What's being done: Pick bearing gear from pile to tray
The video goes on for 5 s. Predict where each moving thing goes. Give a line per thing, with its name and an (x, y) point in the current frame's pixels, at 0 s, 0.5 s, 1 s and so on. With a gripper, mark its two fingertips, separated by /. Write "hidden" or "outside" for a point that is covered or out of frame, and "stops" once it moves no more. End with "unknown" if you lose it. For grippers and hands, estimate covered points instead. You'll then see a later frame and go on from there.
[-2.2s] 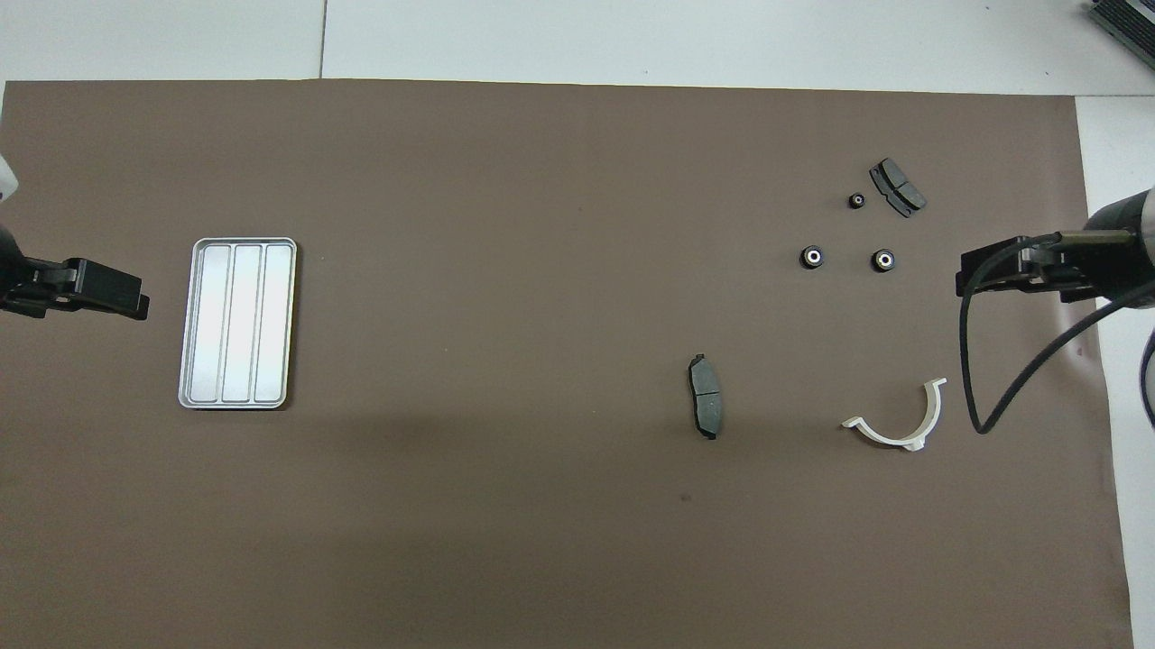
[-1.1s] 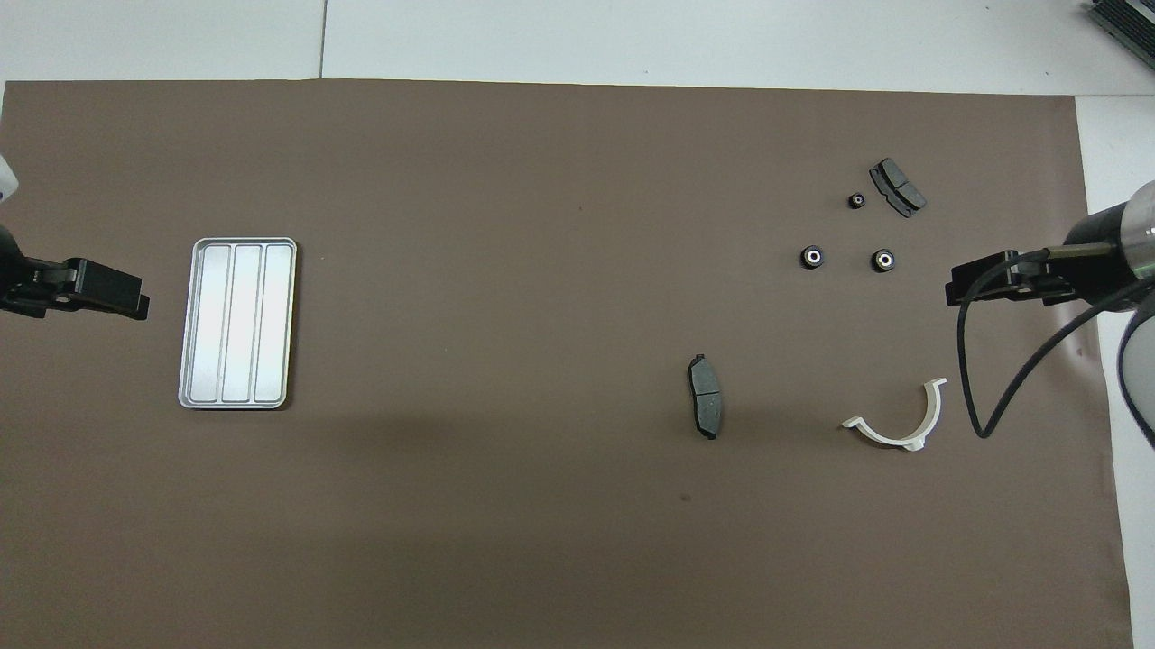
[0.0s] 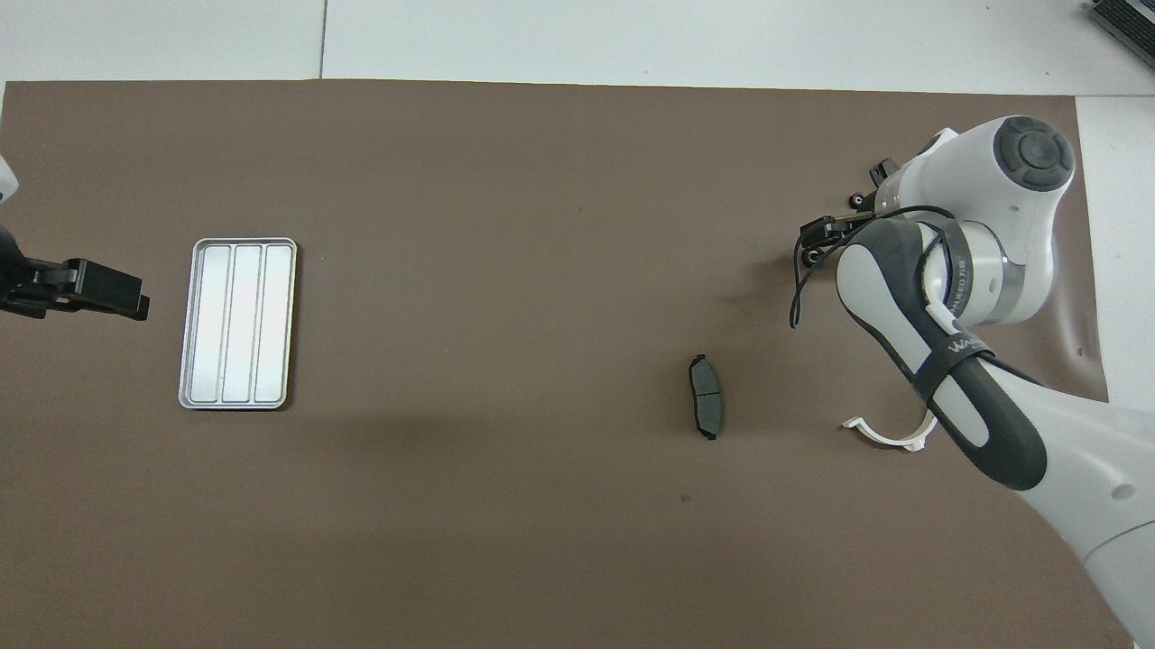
black bearing gear: (812, 258) (812, 258) (812, 258) (812, 258) hidden hidden hidden hidden hidden (494, 330) (494, 330)
robot's left gripper: (136, 306)/(39, 306) (136, 306)/(39, 306) (136, 306)/(39, 306) (136, 306)/(39, 306) (136, 307)/(39, 306) (134, 307)/(37, 306) (134, 307)/(37, 306) (134, 307)/(37, 306) (134, 307)/(37, 306) (190, 274)/(100, 284) (388, 251)/(326, 292)
robot's right gripper: (871, 238)/(810, 243) (847, 252)/(789, 258) (837, 258)/(796, 262) (826, 261)/(803, 263) (819, 253)/(797, 257) (703, 249)/(680, 255) (576, 301)/(552, 308) (514, 320)/(491, 329) (514, 315)/(464, 335) (642, 236)/(581, 256) (800, 185)/(739, 206)

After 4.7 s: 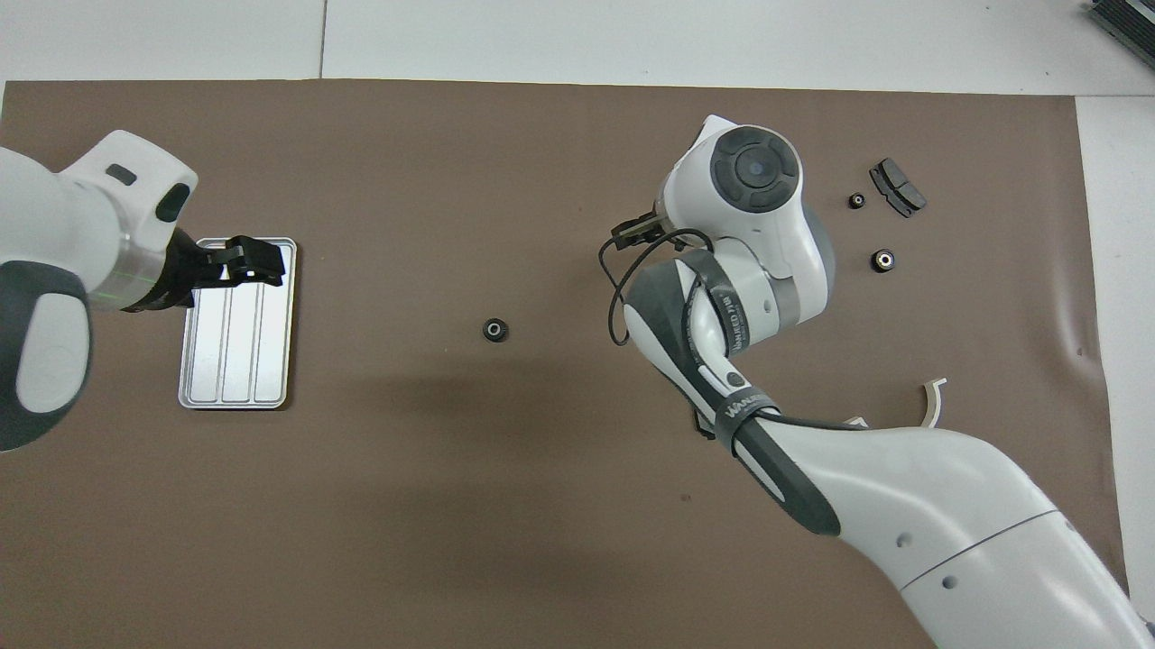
black bearing gear: (494, 330) (494, 330) (494, 330) (494, 330) (494, 330) (494, 330) hidden hidden hidden (238, 278) (240, 319)
robot's left gripper: (260, 275)/(177, 295) (418, 256)/(364, 303) (478, 283)/(435, 331) (485, 285)/(443, 335) (500, 300)/(457, 347) (498, 307)/(468, 340) (508, 318)/(477, 349) (502, 329)/(486, 345) (439, 299)/(424, 313) (254, 277)/(236, 290) (223, 319)/(206, 330)
robot's right gripper: (691, 217)/(629, 237) (837, 180)/(776, 199) (899, 175)/(842, 191) (881, 183)/(840, 193) (870, 194)/(838, 201) (865, 196)/(849, 200) (862, 194)/(846, 198) (785, 180)/(769, 185) (644, 219)/(628, 224) (586, 232)/(570, 237) (466, 289)/(450, 296)

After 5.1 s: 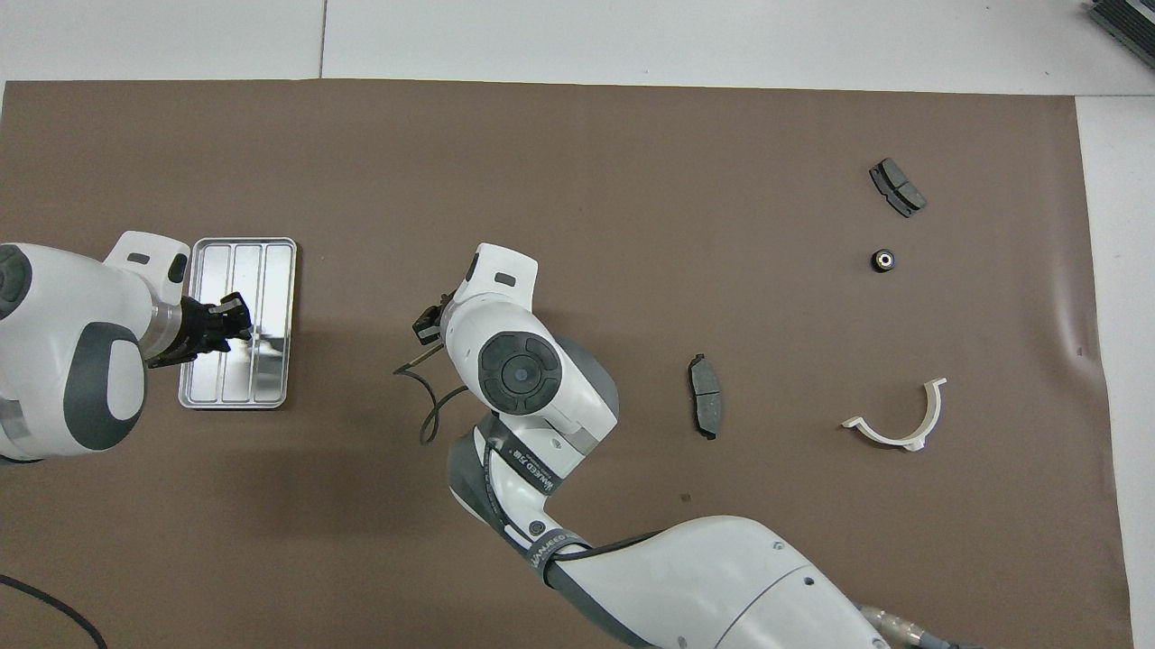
small black bearing gear: hidden hidden (462, 301) (462, 301) hidden hidden hidden hidden hidden (268, 250) (201, 266)
robot's left gripper: (242, 330)/(225, 341) (268, 323)/(227, 347) (316, 258)/(256, 295) (466, 267)/(415, 304) (479, 289)/(447, 311) (478, 300)/(454, 316) (470, 295)/(446, 311) (464, 296)/(451, 305) (452, 284)/(439, 293) (260, 246)/(245, 256) (201, 265)/(186, 273)
robot's right gripper: (465, 290)/(450, 298) (516, 255)/(459, 282) (694, 186)/(631, 205) (909, 184)/(844, 196) (927, 225)/(864, 234) (931, 249)/(871, 254) (911, 257)/(866, 259) (898, 261)/(874, 262) (897, 254)/(874, 255) (811, 230)/(788, 235) (611, 244)/(588, 253)

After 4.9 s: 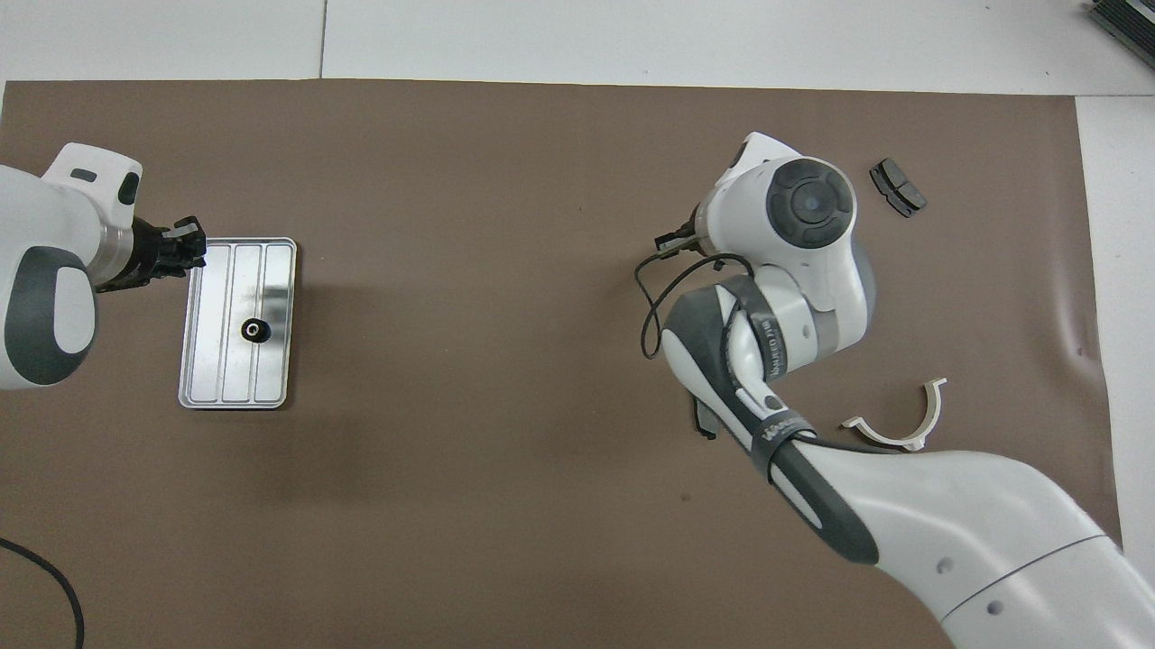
small black bearing gear: (195, 263) (233, 285) (231, 285) hidden hidden (231, 285) (231, 285) hidden (231, 285) stops
black bearing gear: hidden hidden hidden (469, 315) (469, 315) hidden hidden hidden (199, 290) (209, 324) (218, 355)
robot's left gripper: (195, 264)/(179, 271) (236, 280)/(222, 287) (240, 242)/(176, 269) (389, 241)/(328, 271) (486, 277)/(432, 306) (487, 298)/(445, 320) (472, 305)/(452, 317) (423, 275)/(403, 287) (221, 272)/(197, 284) (204, 324)/(180, 334) (232, 340)/(184, 358)
robot's right gripper: (632, 240)/(609, 249) (507, 285)/(486, 297) (508, 288)/(454, 317) (642, 202)/(574, 218) (865, 191)/(786, 197) (1025, 257)/(931, 255) (1049, 276)/(950, 274) (1042, 256)/(945, 263) (1045, 252)/(949, 262) (1055, 259)/(959, 268) (1059, 265)/(963, 273)

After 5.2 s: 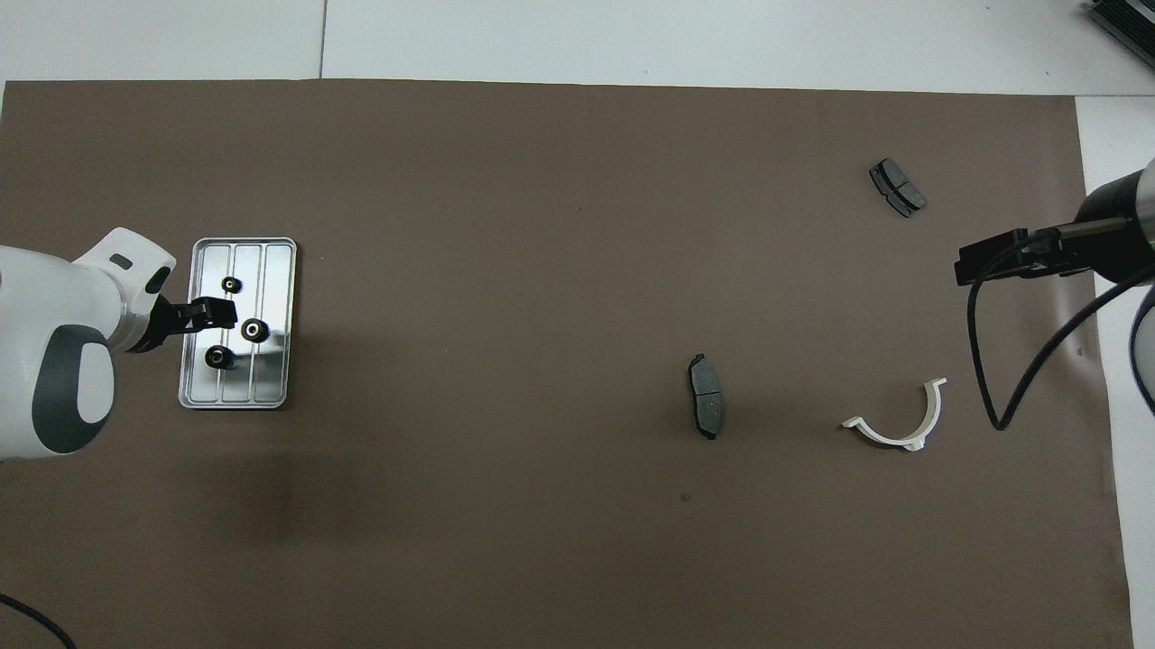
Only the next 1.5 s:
robot's left gripper: (225, 319)/(158, 335) (242, 300)/(166, 295) (205, 283)/(116, 279) (148, 274)/(46, 272)

